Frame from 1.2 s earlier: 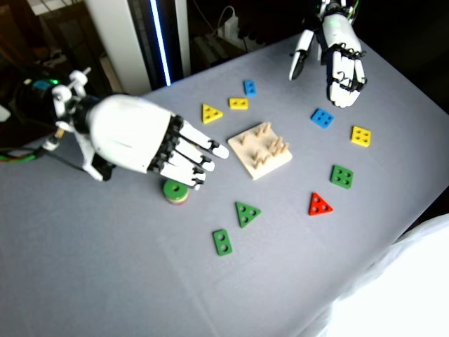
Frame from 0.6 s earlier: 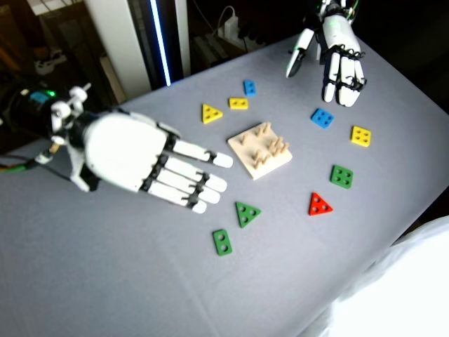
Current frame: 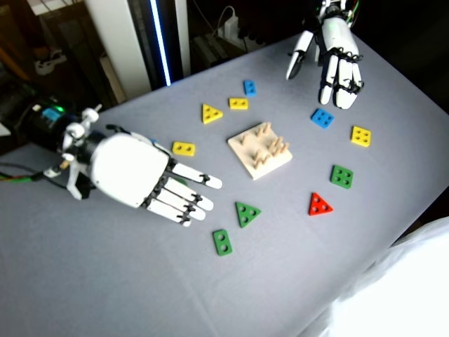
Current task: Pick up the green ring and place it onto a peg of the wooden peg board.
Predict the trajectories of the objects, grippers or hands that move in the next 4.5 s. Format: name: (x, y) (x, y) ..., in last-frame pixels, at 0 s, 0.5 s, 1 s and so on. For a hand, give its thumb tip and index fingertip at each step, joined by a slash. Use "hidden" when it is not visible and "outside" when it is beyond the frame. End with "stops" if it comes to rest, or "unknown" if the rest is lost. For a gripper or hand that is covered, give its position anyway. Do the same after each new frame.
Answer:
left robot hand: (172, 157)/(220, 185) (170, 176)/(205, 194) (170, 183)/(193, 195) (191, 167)/(210, 175) (217, 145)/(234, 150) (238, 128)/(254, 130) (244, 126)/(261, 129) (245, 126)/(262, 129) (247, 125)/(264, 128) (248, 124)/(279, 126)

